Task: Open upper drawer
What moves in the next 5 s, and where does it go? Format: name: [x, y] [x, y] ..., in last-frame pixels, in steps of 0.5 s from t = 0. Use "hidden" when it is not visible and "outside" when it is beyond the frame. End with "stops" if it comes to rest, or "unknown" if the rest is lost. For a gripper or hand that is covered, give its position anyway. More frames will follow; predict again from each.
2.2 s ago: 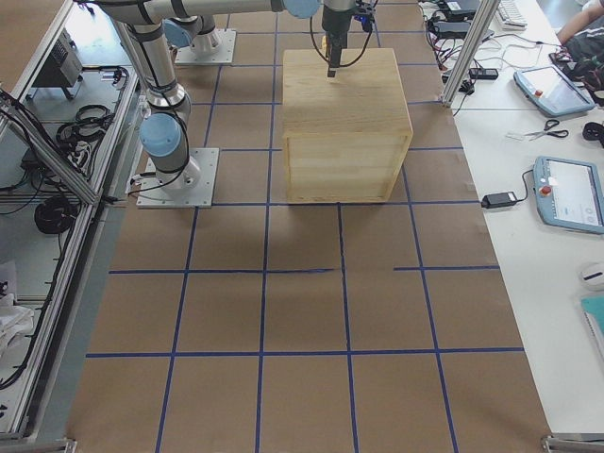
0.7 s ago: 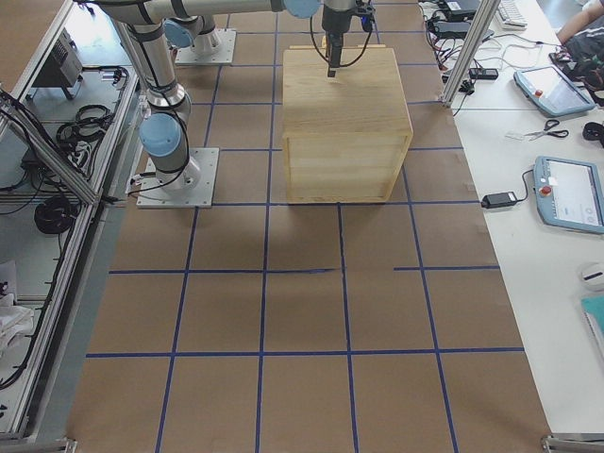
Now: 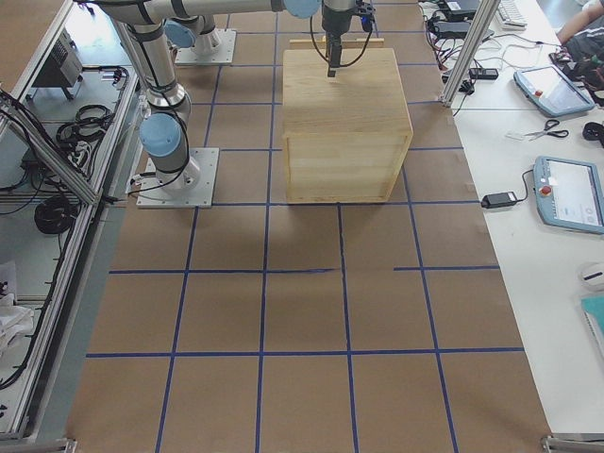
wooden upper drawer: [339, 76] [339, 74] [339, 71] [338, 68] [338, 64] [338, 62] [337, 59] stops

